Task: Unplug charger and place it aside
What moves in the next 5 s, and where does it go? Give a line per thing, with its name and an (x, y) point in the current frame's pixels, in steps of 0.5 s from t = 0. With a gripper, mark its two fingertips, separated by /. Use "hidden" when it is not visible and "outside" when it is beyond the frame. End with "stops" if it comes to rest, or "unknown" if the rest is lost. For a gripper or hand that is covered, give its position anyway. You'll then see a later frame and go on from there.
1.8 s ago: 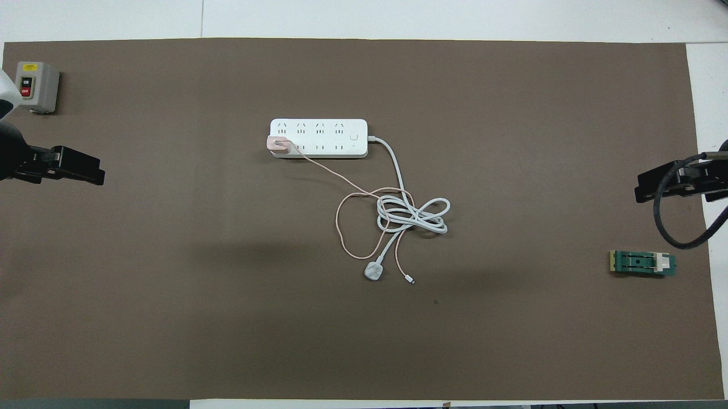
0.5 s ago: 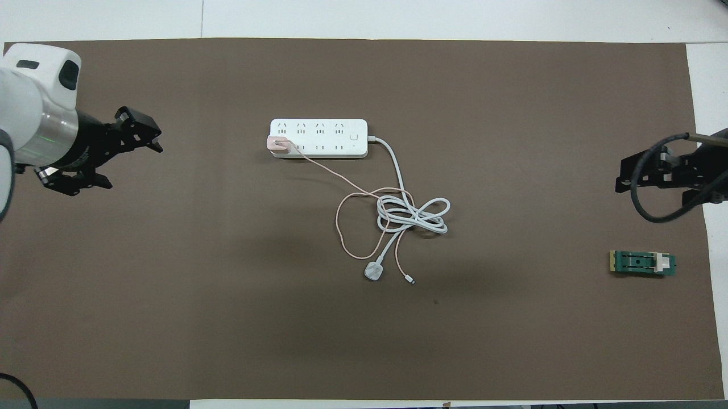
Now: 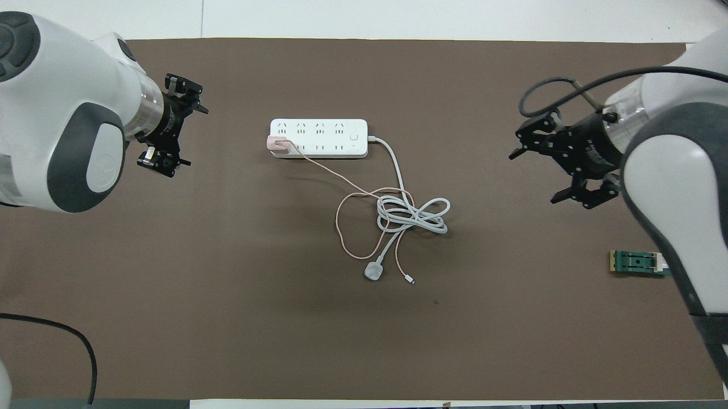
robot's left gripper: (201, 112)/(185, 159) (243, 116)/(235, 159) (252, 116)/(249, 158) (261, 119)/(260, 160) (265, 119)/(265, 159) (276, 125)/(276, 165) (276, 127)/(276, 166) (277, 132)/(276, 170) (277, 128)/(276, 166) (277, 121)/(277, 159) (280, 136)/(280, 151)
robot's right gripper: (553, 196)/(514, 156) (428, 180)/(417, 133) (360, 172)/(358, 131) (341, 158)/(340, 119) (350, 160)/(345, 121) (350, 161)/(344, 123) (347, 157)/(342, 119) stops

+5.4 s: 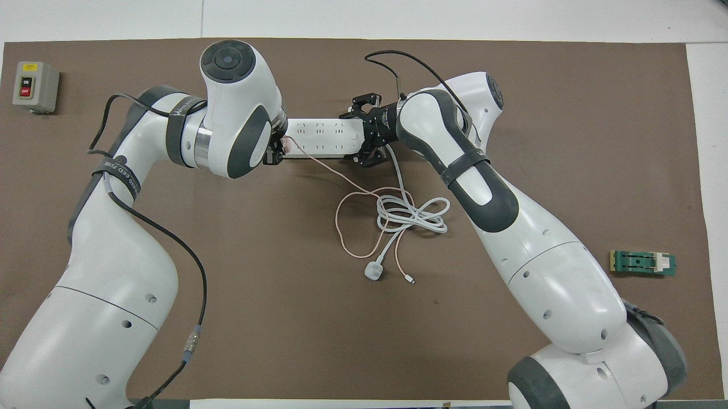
pink charger with cable: (280, 142) (274, 138) (266, 131) (239, 129) (208, 130) (149, 140) (111, 161) (111, 208) (117, 240) (122, 251) (122, 251)
robot's left gripper: (280, 138)/(280, 151) (280, 138)/(280, 151) (267, 125)/(267, 139) (252, 121)/(248, 136) (217, 130)/(205, 140) (168, 141)/(153, 145) (117, 159)/(106, 161) (122, 215)/(113, 216) (127, 235)/(115, 236) (119, 223)/(91, 224) (105, 187)/(74, 189)
robot's right gripper: (346, 156)/(341, 120) (346, 156)/(341, 120) (346, 156)/(341, 120) (346, 156)/(341, 120) (341, 155)/(335, 116) (352, 148)/(344, 107) (383, 140)/(372, 95) (439, 134)/(423, 84) (518, 144)/(486, 97) (624, 135)/(573, 115) (716, 129)/(654, 135)

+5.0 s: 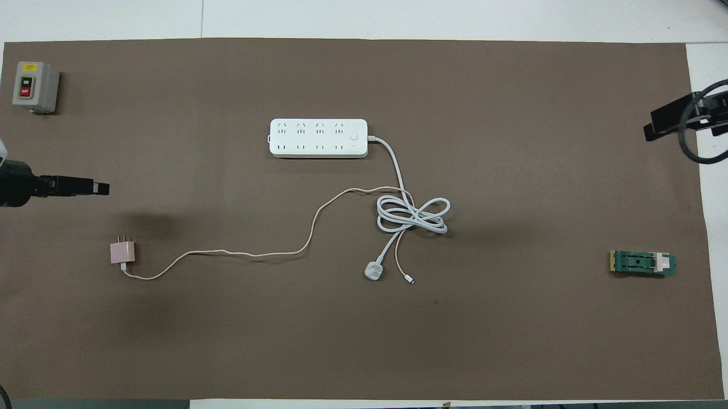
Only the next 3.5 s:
robot's left gripper: (104, 190)/(73, 192) (113, 149)/(72, 155) (105, 137)/(51, 151) (66, 176)/(2, 192) (57, 187)/outside (63, 188)/outside (68, 190)/(5, 196) (72, 191)/(9, 193)
robot's right gripper: (711, 128)/(649, 133) outside/(702, 180) outside/(690, 184) outside/(685, 183) outside/(685, 193) outside/(684, 196) stops

